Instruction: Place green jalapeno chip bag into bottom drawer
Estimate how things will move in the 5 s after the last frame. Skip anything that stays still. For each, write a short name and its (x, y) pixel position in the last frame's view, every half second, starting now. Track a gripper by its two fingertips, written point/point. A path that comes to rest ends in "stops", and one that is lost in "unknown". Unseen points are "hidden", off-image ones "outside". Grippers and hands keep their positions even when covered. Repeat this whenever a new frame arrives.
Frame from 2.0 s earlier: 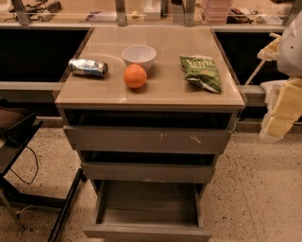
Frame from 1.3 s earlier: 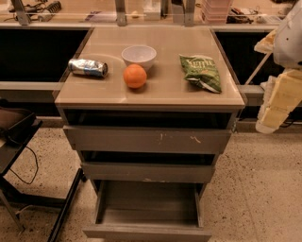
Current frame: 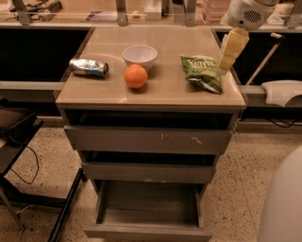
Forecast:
robot gripper: (221, 72)/(222, 22) (220, 72)/(222, 22) (222, 70)/(224, 23) (210, 75)/(213, 34) (208, 79)/(214, 40) (210, 83)/(217, 45) (211, 87)/(218, 50) (206, 92)/(212, 55) (202, 93)/(207, 59) (200, 94)/(204, 61) (197, 91)/(201, 65)

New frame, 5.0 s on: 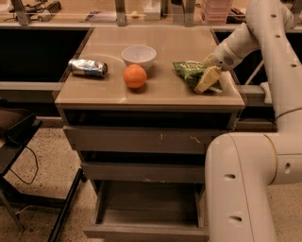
green jalapeno chip bag: (198, 77) (197, 74) (197, 73) (226, 36) (263, 37) (273, 45) (275, 52) (286, 48) (288, 38) (290, 52) (296, 83)
robot gripper: (197, 91)/(201, 65) (199, 84)/(201, 68) (200, 82)/(201, 69) (227, 48)/(228, 34) (259, 49)/(259, 35) (266, 56)/(266, 42) (267, 63)/(267, 49) (284, 62)/(282, 47) (285, 51)/(284, 37) (283, 53)/(282, 40) outside

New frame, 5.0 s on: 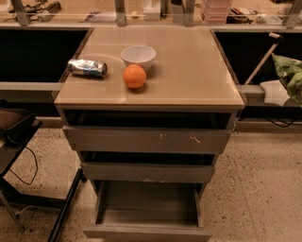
green jalapeno chip bag: (296, 83) (298, 82) (300, 80) (294, 133) (279, 164) (269, 178) (247, 207) (243, 208) (231, 212) (211, 212) (209, 209)
robot gripper: outside outside outside outside (270, 168)/(272, 159) (260, 182)/(262, 173) (240, 210)/(242, 203) (237, 212)/(239, 205) (225, 217)/(227, 210) (207, 218)/(209, 212) (206, 216)/(208, 209)

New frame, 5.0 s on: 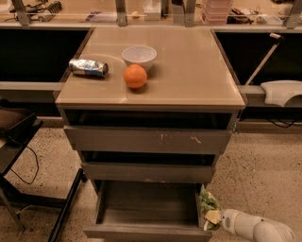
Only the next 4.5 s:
green jalapeno chip bag: (209, 209) (202, 196) (200, 191) (192, 196) (187, 200) (183, 201) (178, 202) (176, 204) (173, 205) (171, 206)
robot gripper: (206, 216)/(208, 209) (197, 201)/(199, 195) (194, 195)/(196, 189) (186, 200)/(189, 194) (181, 204)/(184, 199) (176, 206)/(179, 201) (171, 207)/(175, 202) (169, 208)/(172, 203) (166, 209)/(170, 204) (164, 210)/(168, 205)

